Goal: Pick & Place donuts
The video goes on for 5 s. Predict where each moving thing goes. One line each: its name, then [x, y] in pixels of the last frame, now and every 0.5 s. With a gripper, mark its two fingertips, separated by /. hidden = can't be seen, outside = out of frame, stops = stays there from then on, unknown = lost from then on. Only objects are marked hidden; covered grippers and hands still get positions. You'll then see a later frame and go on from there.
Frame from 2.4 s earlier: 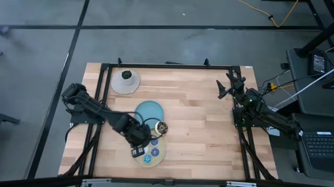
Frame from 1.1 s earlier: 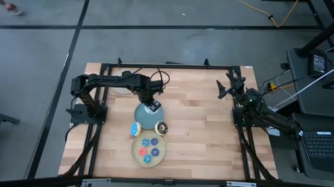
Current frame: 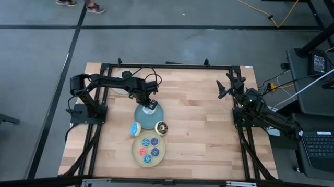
left gripper: [150, 110]/[145, 103] [150, 109]/[145, 103] [149, 109]/[144, 102] [146, 111]/[142, 103] [134, 122]/[134, 109] [132, 126]/[132, 113] [134, 127]/[131, 116] [136, 129]/[131, 119] [138, 130]/[130, 123] [140, 131]/[129, 126] [140, 131]/[129, 126]

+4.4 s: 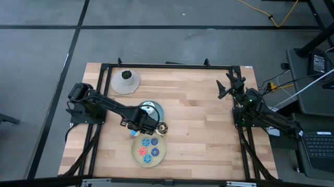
blue frosted donut: [136, 129] [136, 129] [135, 129] [134, 129] [130, 127] [126, 126] hidden hidden hidden hidden [145, 120]
left gripper: [140, 131]/[129, 126] [140, 131]/[129, 126] [139, 131]/[130, 127] [138, 131]/[129, 126] [134, 130]/[126, 124] [130, 131]/[124, 122] [132, 131]/[128, 121] [137, 131]/[134, 119] [141, 130]/[140, 118] [143, 130]/[142, 118] [144, 130]/[144, 117]

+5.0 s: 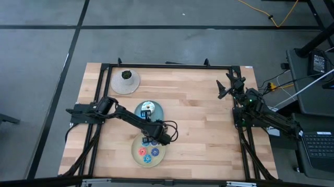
left gripper: [144, 130]/[144, 117] [145, 129]/[144, 116] [145, 128]/[144, 115] [147, 128]/[145, 114] [152, 129]/[146, 114] [157, 130]/[150, 116] [163, 130]/[153, 118] [166, 130]/[155, 120] [165, 131]/[155, 121] [165, 132]/[155, 123] [164, 133]/[155, 124]

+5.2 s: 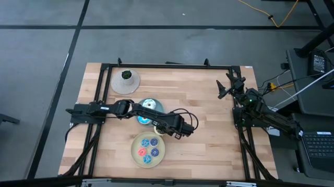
chocolate frosted donut: [160, 129] [160, 129] [160, 129] [160, 127] [162, 126] [163, 121] [159, 118] [159, 117] stops
left gripper: [164, 133]/[155, 124] [164, 133]/[156, 124] [164, 133]/[156, 124] [164, 131]/[156, 123] [166, 130]/[158, 122] [168, 125]/[159, 116] [164, 122]/[154, 113] [163, 120]/[154, 112] [162, 118]/[154, 110] stops

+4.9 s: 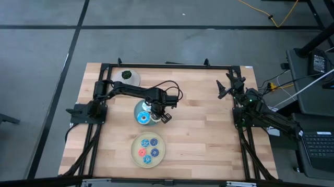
left gripper: [161, 118]/[152, 111] [161, 118]/[151, 110] [162, 117]/[152, 108] [162, 116]/[152, 107] [163, 117]/[153, 107] [160, 112]/[152, 103] [155, 106]/[150, 99] [151, 100]/[148, 94] [142, 90]/[138, 86] [134, 82]/[129, 79] [130, 81]/[124, 78]

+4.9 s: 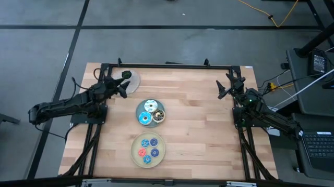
left gripper: [130, 81]/[125, 78] [128, 83]/[123, 79] [129, 86]/[125, 82] [131, 90]/[127, 84] stops

